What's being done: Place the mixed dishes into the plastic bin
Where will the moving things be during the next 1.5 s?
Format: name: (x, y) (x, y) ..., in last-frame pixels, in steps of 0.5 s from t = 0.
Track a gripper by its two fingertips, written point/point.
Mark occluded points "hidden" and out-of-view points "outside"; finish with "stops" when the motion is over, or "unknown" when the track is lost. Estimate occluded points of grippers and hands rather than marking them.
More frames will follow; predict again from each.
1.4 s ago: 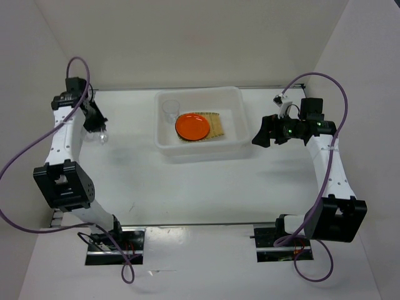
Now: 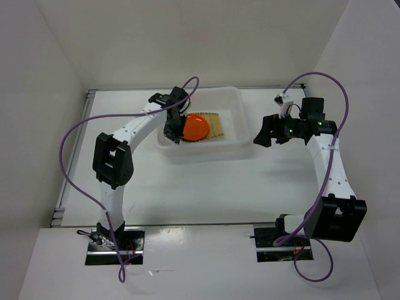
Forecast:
robot's left gripper: (177, 143)/(177, 143) (179, 146)/(179, 146) (170, 93)/(192, 93) (125, 117)/(148, 111)
robot's right gripper: (254, 141)/(270, 135) (256, 140)/(271, 134) (257, 139)/(274, 135) (266, 135)/(285, 133)

